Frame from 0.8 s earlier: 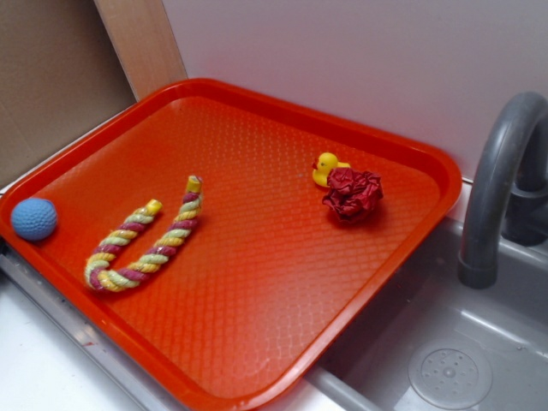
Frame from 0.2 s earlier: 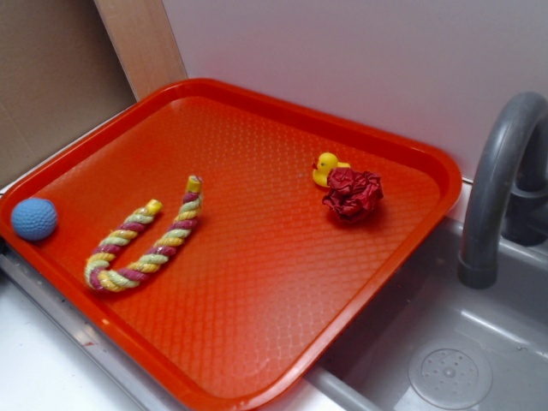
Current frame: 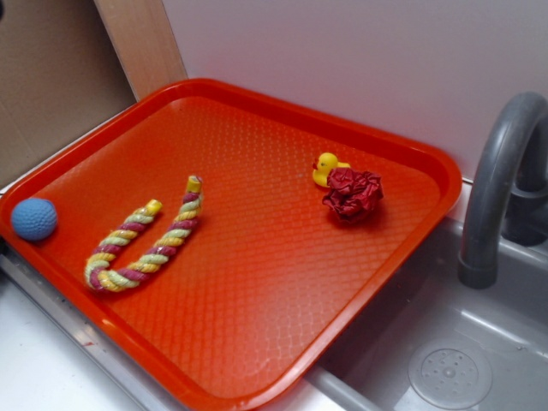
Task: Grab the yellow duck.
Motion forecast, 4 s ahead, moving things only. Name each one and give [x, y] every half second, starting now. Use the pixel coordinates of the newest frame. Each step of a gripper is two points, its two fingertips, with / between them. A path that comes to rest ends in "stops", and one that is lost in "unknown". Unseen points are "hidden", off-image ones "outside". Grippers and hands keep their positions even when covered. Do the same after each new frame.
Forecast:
yellow rubber duck: [330, 170] [330, 170] [330, 170] [330, 170] [330, 170] [296, 144] [241, 99] [186, 55] [152, 28]
crumpled red paper: [353, 194] [353, 194] [353, 194] [353, 194] [349, 193] [344, 192] [342, 194] stops
black robot gripper: outside [108, 66]/[144, 57] [186, 89]/[229, 80] [259, 126]/[305, 122] [305, 158]/[344, 161] [283, 138]/[315, 142] [228, 95]/[256, 98] [174, 52]/[196, 55] [141, 26]/[160, 28]

